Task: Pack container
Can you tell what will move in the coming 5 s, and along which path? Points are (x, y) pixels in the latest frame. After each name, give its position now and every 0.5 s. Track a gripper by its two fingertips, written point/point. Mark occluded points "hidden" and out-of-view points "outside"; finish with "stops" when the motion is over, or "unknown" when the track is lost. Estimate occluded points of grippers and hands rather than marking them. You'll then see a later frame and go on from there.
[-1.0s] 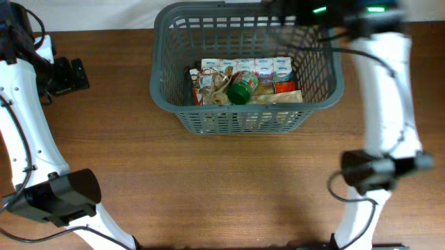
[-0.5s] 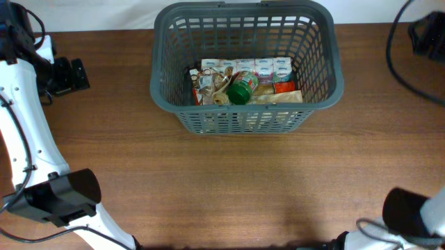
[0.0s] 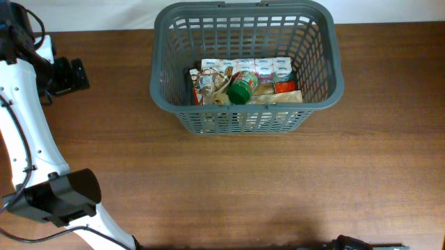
robot's left gripper: (46, 100)/(87, 86) (46, 100)/(87, 86) (46, 100)/(87, 86) (46, 100)/(87, 86) (46, 100)/(87, 86) (46, 100)/(87, 87) (46, 100)/(87, 87) (46, 100)/(87, 87) (46, 100)/(87, 87) (69, 84)/(116, 78) (23, 49)/(86, 42)
robot's right gripper: outside (407, 157)/outside (347, 111)/(386, 107) (343, 101)/(384, 85) (300, 148)/(336, 129) (301, 161)/(338, 143) (301, 171)/(335, 155) (297, 187)/(328, 174) stops

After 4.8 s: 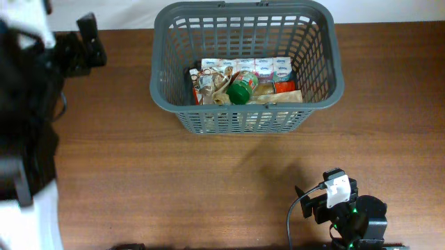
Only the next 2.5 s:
robot's left gripper: (31, 26)/(90, 20) (82, 115)/(131, 113) (111, 149)/(151, 148) (118, 155)/(156, 154) stops

